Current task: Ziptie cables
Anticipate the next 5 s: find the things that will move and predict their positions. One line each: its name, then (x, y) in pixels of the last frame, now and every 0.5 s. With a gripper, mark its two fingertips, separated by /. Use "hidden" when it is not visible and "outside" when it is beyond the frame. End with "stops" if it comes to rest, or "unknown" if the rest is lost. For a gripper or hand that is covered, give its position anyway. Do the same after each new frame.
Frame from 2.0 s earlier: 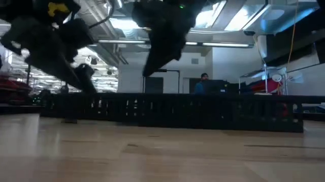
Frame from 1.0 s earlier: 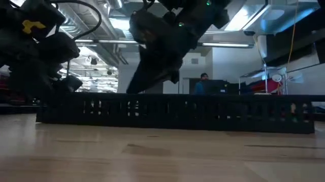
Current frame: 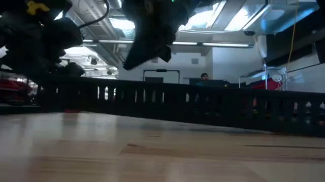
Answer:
black slotted cable tray: (184, 104) (187, 112) (187, 112) (189, 112) (189, 112) (190, 111) (189, 112) (185, 111) (179, 110) (174, 109) (180, 111)
left gripper: (54, 92)/(60, 92) (58, 95)/(73, 100) (43, 73)/(67, 84) (39, 102)/(55, 105) (45, 111)/(53, 110) (49, 109)/(55, 109) (48, 110)/(54, 110) (45, 109)/(51, 109) (43, 108)/(48, 107) (40, 107)/(45, 106) (40, 109)/(46, 108)
right gripper: (123, 68)/(127, 70) (114, 92)/(117, 93) (113, 91)/(117, 93) (117, 91)/(121, 93) (116, 91)/(120, 93) (122, 67)/(126, 69) (125, 88)/(128, 89) (126, 90)/(130, 92) (127, 88)/(131, 90) (128, 86)/(132, 88) (132, 78)/(136, 80)

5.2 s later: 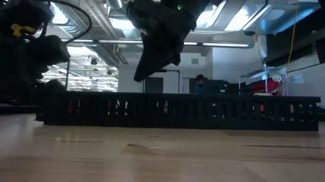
black slotted cable tray: (180, 111) (165, 110) (154, 108) (152, 105) (151, 107) (150, 110) (146, 111) (142, 111) (141, 111) (162, 111) (170, 111)
left gripper: (39, 109)/(45, 108) (28, 109)/(35, 109) (23, 108)/(29, 107) (19, 103)/(25, 103) (17, 104)/(24, 104) (16, 107)/(23, 107) (10, 110)/(16, 109) (6, 111)/(12, 111) (7, 111)/(13, 111) (13, 107)/(27, 106) (24, 95)/(35, 93)
right gripper: (134, 80)/(138, 82) (127, 91)/(131, 92) (122, 93)/(125, 95) (125, 93)/(128, 94) (125, 84)/(129, 86) (124, 74)/(128, 76) (122, 84)/(126, 86) (120, 90)/(123, 92) (116, 92)/(119, 93) (161, 75)/(164, 76) (254, 77)/(257, 78)

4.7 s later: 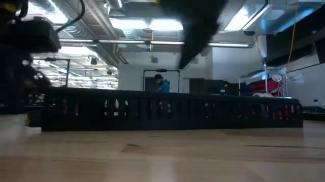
black slotted cable tray: (170, 111) (171, 111) (174, 111) (174, 111) (174, 111) (174, 111) (178, 111) stops
left gripper: (15, 105)/(32, 104) (33, 95)/(41, 93) (53, 105)/(61, 103) (52, 105)/(60, 104) (52, 106)/(60, 105) (51, 107)/(59, 105) (51, 61)/(67, 57) (90, 44)/(113, 35) (80, 35)/(107, 29) (82, 41)/(107, 24) (81, 60)/(108, 39)
right gripper: (179, 68)/(182, 69) (285, 88)/(288, 88) (307, 117)/(312, 118) (303, 116)/(308, 117) (300, 116)/(305, 117) (300, 116)/(305, 117) (309, 93)/(314, 93) (236, 37)/(263, 45) (244, 25)/(275, 35) (248, 30)/(276, 42) (255, 49)/(269, 67)

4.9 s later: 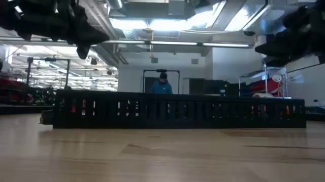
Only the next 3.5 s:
left gripper: (82, 59)/(110, 38) (75, 64)/(101, 41) (67, 69)/(93, 44) (64, 71)/(89, 45) stops
right gripper: (255, 49)/(268, 66) (256, 49)/(273, 69) (258, 50)/(277, 71) (259, 47)/(271, 68) stops

